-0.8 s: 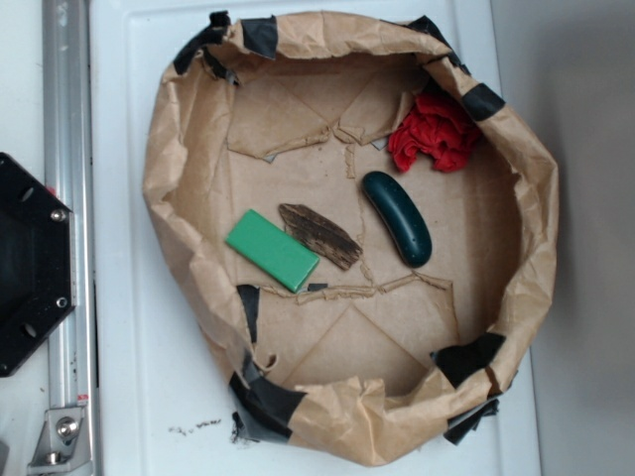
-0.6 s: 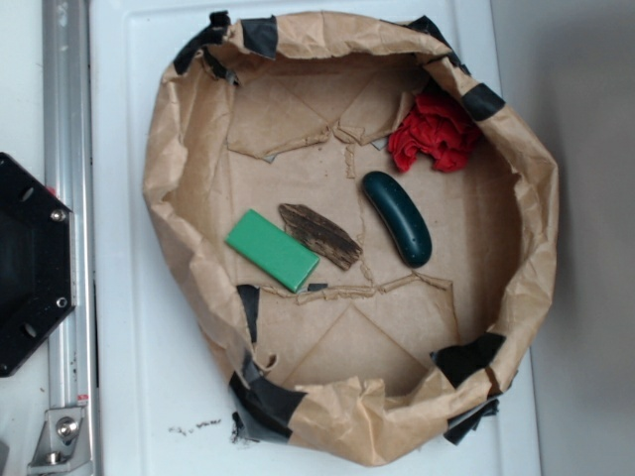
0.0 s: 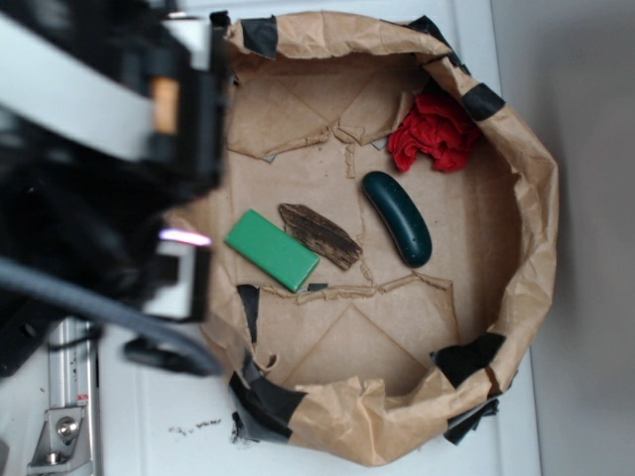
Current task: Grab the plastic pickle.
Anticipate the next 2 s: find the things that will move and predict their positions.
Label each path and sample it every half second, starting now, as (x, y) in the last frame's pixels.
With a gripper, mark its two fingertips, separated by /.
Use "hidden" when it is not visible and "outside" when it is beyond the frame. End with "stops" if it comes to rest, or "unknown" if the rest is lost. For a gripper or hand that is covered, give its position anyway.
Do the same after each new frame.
black robot gripper: (196, 282)/(203, 58) (369, 289)/(428, 159) (367, 256)/(433, 188) (374, 234)/(413, 206) (353, 228)/(385, 202)

